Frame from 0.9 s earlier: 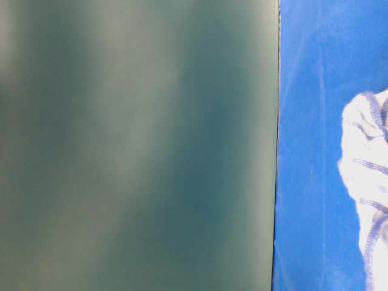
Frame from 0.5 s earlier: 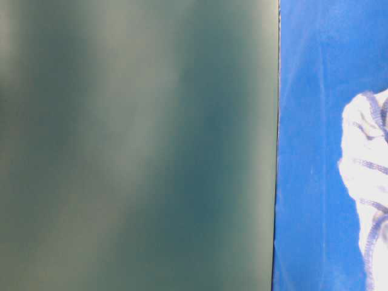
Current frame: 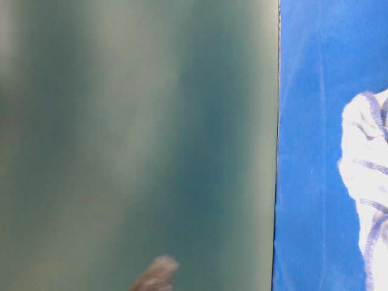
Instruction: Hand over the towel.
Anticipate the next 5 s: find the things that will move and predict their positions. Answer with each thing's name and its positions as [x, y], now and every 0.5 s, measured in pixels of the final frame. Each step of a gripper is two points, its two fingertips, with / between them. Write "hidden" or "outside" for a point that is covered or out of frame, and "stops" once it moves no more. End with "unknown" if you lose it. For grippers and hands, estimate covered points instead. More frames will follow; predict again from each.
white towel with blue stripes: [370, 179] [369, 180] [369, 179] [339, 169] [268, 147] [197, 126] [199, 126] [205, 138] [199, 164] [201, 161] [193, 106]
left gripper: [170, 259]/[162, 278] [304, 258]/[302, 282] [385, 255]/[387, 274] [330, 233]/[334, 237] [196, 187]/[200, 188] [61, 141]/[65, 139] [62, 139]/[66, 137] [73, 135]/[76, 137] [72, 137]/[75, 138] [70, 139]/[75, 142] [65, 204]/[82, 191]
right gripper: outside outside outside outside outside outside [102, 4]/[117, 29] [132, 166]/[144, 155] [139, 195]/[143, 185] [139, 193]/[142, 183] [121, 131]/[126, 126]

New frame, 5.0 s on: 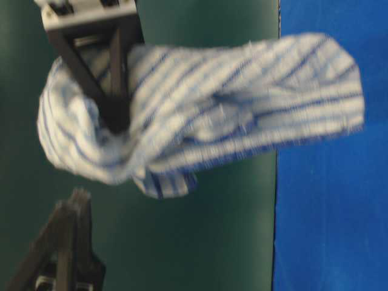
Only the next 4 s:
white towel with blue stripes: [191, 106] [248, 103] [299, 101] [324, 107] [349, 114] [352, 117] stops
left gripper: [65, 203]/[82, 191] [60, 224]/[76, 207] [57, 240]/[73, 220] [61, 239]/[77, 219] [66, 237]/[80, 217] [67, 236]/[82, 217] [69, 235]/[83, 216] [64, 289]/[73, 276] outside
right gripper: [118, 132]/[123, 126] [209, 129]/[213, 128] [291, 127]/[293, 130] [331, 129]/[329, 133] [371, 132]/[364, 136] [212, 93]/[209, 99] [97, 43]/[109, 54] [79, 1]/[89, 6] outside

